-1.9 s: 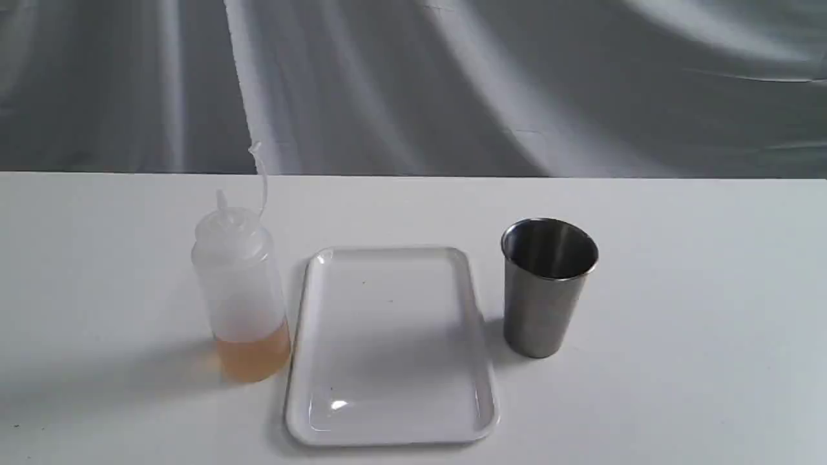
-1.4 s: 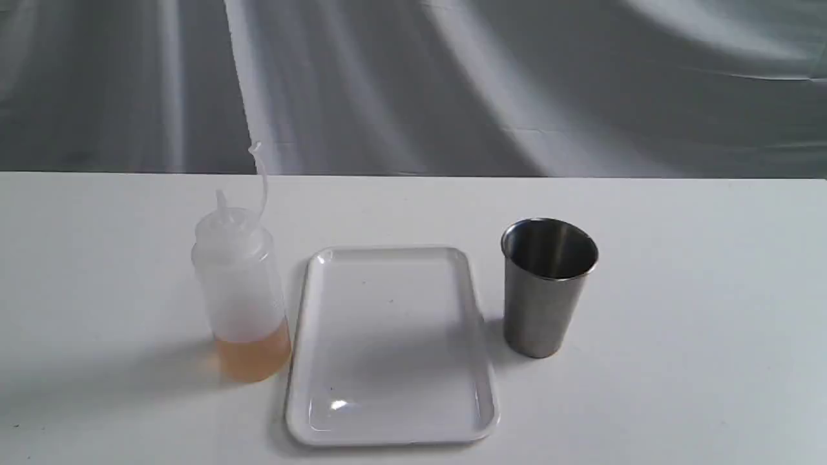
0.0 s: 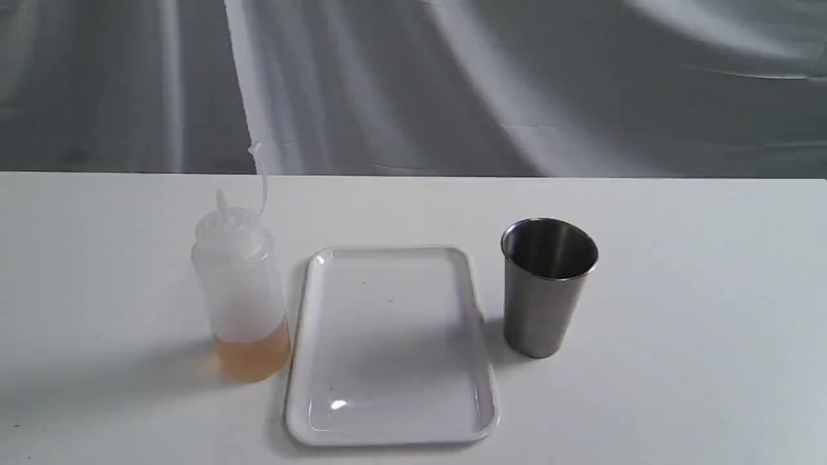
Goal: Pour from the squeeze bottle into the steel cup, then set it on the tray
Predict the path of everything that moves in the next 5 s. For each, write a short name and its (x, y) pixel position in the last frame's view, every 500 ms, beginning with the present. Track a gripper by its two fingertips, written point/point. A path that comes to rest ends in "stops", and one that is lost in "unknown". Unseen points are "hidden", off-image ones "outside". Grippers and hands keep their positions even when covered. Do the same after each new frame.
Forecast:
robot's right gripper: outside outside (487, 161)/(487, 161) (361, 284)/(361, 284) (279, 334)/(341, 277) (231, 343)/(342, 248) (186, 322)/(293, 238) (193, 318)/(294, 255) (186, 325)/(282, 264) (184, 323)/(276, 265) (199, 305)/(291, 253)

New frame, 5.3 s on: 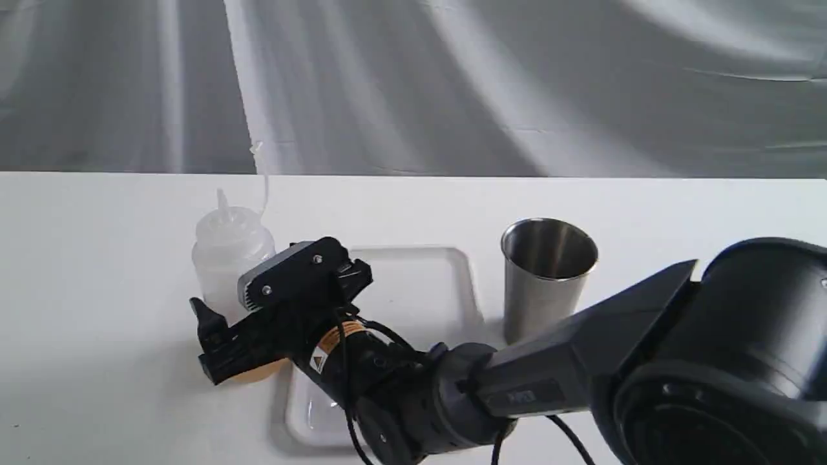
translucent squeeze bottle with amber liquid: (242, 293) (246, 290) (246, 288) (236, 264) (218, 170) (225, 15) (314, 3) (476, 26) (621, 72) (746, 107) (773, 111)
robot's right gripper: (204, 308)/(294, 256) (199, 309)/(287, 256) (197, 310)/(280, 259) (209, 303)/(266, 267) (152, 181)/(222, 141) outside outside outside (576, 48)/outside (665, 174)/(750, 95) (720, 169)/(813, 97)

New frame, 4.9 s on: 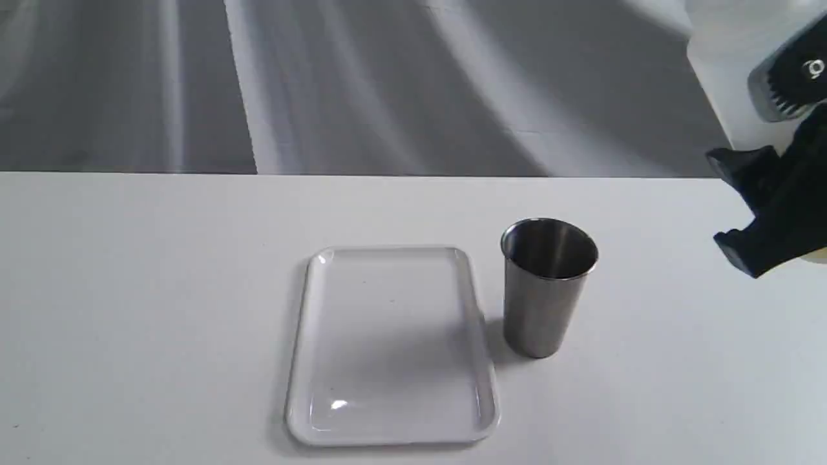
translucent squeeze bottle with amber liquid: (782, 97) (739, 165) (705, 183) (693, 177) (697, 171) (714, 163) (722, 158) (725, 156) (726, 156) (725, 160) (706, 194)
robot's right gripper: (722, 153)/(821, 80) (740, 215)/(812, 143) (720, 250)/(777, 185) (722, 228)/(761, 158) (730, 216)/(748, 141) (732, 197)/(733, 121) (743, 190)/(731, 115) (748, 190)/(728, 116) (748, 189)/(727, 116) (747, 189)/(729, 116) (722, 222)/(724, 147)

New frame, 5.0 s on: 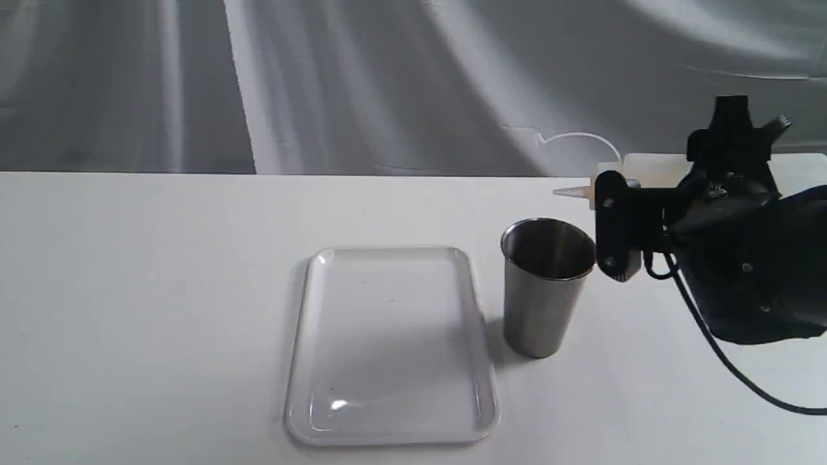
translucent squeeze bottle with amber liquid: (706, 194) (678, 183) (693, 178) (735, 102) (783, 42) (783, 21) (692, 65) (541, 161) (447, 199) (406, 199) (381, 220)
robot's right gripper: (722, 222)/(724, 147) (693, 225)/(732, 157) (660, 206)/(738, 168) (675, 116)/(773, 106) outside outside outside (429, 181)/(506, 119) (378, 229)/(445, 188) (345, 219)/(408, 184) (329, 236)/(387, 206)

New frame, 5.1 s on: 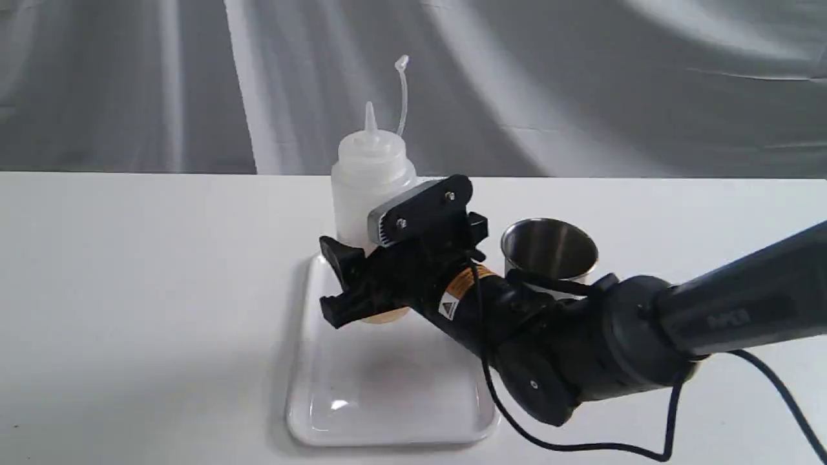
translucent squeeze bottle with amber liquid: (376, 225) (372, 262) (372, 270) (373, 282) stops
robot's right gripper: (328, 244)/(385, 214) (331, 281)/(385, 251) (331, 287)/(384, 256) (332, 296)/(385, 264) (330, 297)/(383, 265) (324, 299)/(387, 262) (320, 302)/(391, 261) (317, 303)/(397, 258) (319, 323)/(401, 275) (340, 334)/(426, 276) (340, 346)/(428, 264)

